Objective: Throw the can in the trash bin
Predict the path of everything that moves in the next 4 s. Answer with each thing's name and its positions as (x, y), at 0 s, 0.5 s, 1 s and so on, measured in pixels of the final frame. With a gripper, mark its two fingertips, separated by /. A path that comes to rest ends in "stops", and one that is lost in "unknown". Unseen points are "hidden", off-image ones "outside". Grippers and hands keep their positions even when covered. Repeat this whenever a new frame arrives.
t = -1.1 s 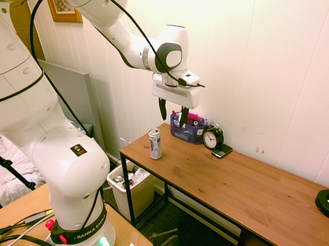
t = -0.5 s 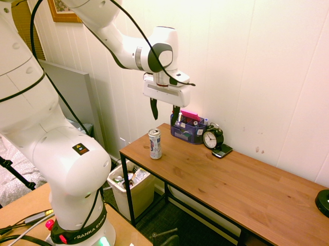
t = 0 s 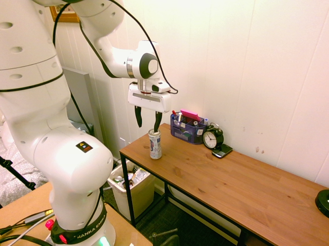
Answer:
white and silver drink can: (155, 144) (155, 144) (155, 144) (156, 144) (152, 135) (113, 102) (117, 118) (121, 135) (124, 145)
gripper: (156, 131)/(142, 126) (159, 143)/(145, 138) (160, 146)/(147, 141) (162, 148)/(152, 145) (158, 141)/(151, 139) (114, 104)/(107, 103) (112, 122)/(105, 121) (115, 129)/(109, 128) (123, 129)/(114, 127)

